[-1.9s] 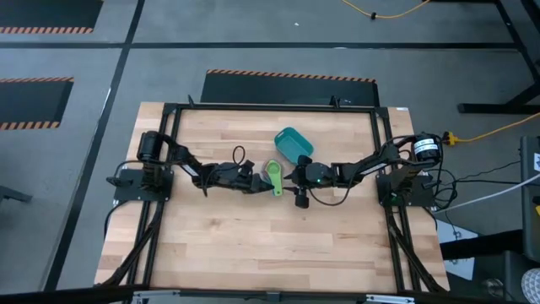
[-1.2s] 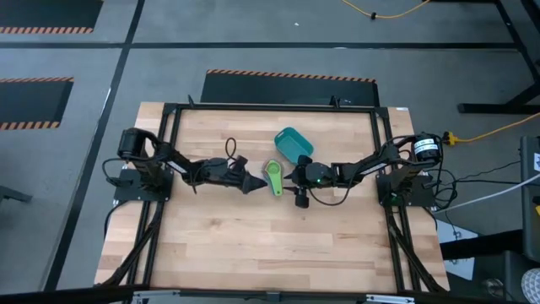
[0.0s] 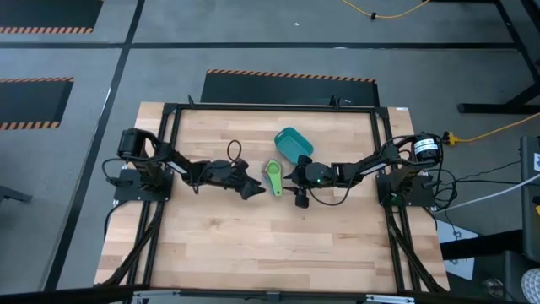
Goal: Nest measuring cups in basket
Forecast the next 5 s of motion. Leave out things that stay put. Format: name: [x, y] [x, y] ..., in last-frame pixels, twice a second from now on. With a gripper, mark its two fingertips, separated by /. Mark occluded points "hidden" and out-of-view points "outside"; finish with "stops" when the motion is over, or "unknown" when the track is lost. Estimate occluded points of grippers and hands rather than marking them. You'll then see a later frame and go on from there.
robot's left gripper: [262, 184]/[266, 190] [263, 183]/[268, 189] [264, 184]/[270, 190] [264, 183]/[270, 189] [264, 183]/[270, 189] [264, 184]/[270, 189] [267, 185]/[273, 188] [268, 183]/[276, 186] stops
robot's right gripper: [283, 188]/[284, 178] [282, 186]/[283, 177] [276, 185]/[277, 176] [276, 186]/[277, 176] [276, 186]/[277, 176] [274, 185]/[275, 176] [277, 186]/[278, 177] [277, 186]/[278, 177] [274, 187]/[275, 177] [277, 186]/[278, 177] [271, 190]/[272, 180]

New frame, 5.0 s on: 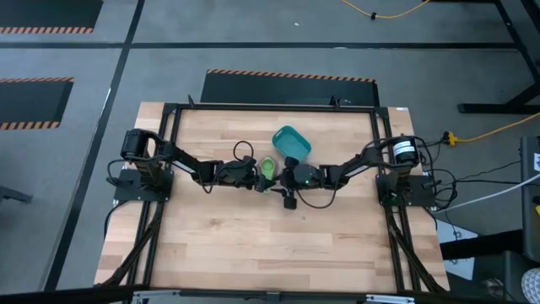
nested colorful measuring cups: [267, 171] [267, 171] [267, 171] [268, 171] [267, 171] [270, 168] [287, 153] [284, 146] [294, 147] stops
robot's left gripper: [268, 180]/[276, 183] [268, 180]/[275, 183] [268, 180]/[274, 183] [269, 181]/[273, 182] [270, 181]/[273, 182] [273, 179]/[275, 180] [287, 167]/[288, 168] [284, 157]/[285, 157] [291, 158]/[292, 158] stops
robot's right gripper: [271, 190]/[272, 180] [268, 191]/[268, 182] [276, 192]/[276, 182] [283, 190]/[283, 180] [286, 187]/[286, 177] [294, 179]/[295, 169] [300, 164]/[302, 154] stops

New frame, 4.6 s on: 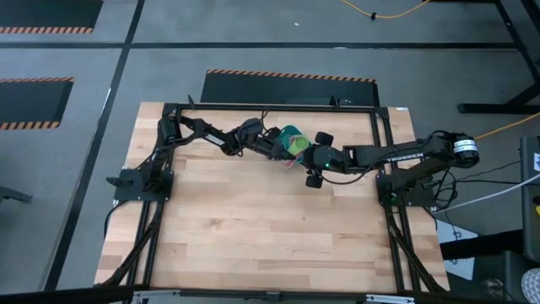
robot's left gripper: [295, 159]/[296, 158] [295, 159]/[296, 158] [294, 159]/[296, 157] [294, 158]/[296, 157] [294, 159]/[296, 157] [295, 158]/[297, 157] [292, 159]/[295, 157] [289, 159]/[293, 157] [289, 159]/[292, 156] [287, 158]/[290, 155] [281, 156]/[286, 154]

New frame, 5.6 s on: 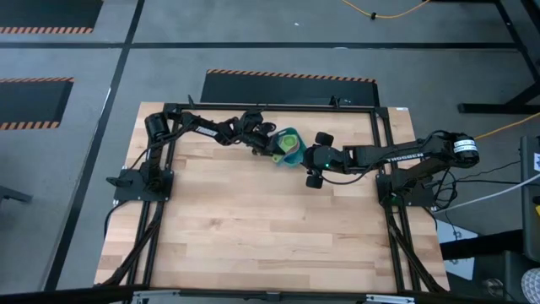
robot's left gripper: [281, 156]/[286, 154] [281, 156]/[285, 155] [279, 158]/[284, 156] [278, 157]/[283, 155] [277, 157]/[281, 155] [274, 152]/[279, 151] [260, 134]/[263, 138] [220, 148]/[218, 162] [213, 165]/[210, 180] stops

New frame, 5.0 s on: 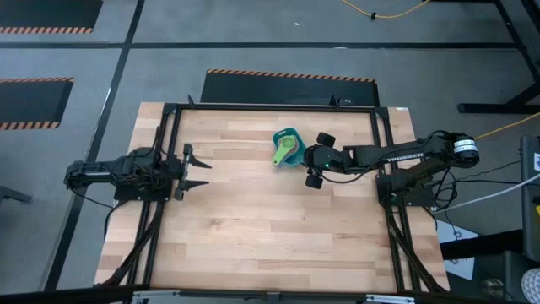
robot's right gripper: [302, 163]/[305, 153] [302, 163]/[305, 153] [291, 173]/[292, 163] [317, 168]/[315, 156] [338, 166]/[337, 155] [334, 170]/[334, 160] [341, 170]/[341, 160] [346, 171]/[346, 160] [347, 171]/[347, 161] [338, 173]/[338, 163] [338, 173]/[338, 163]

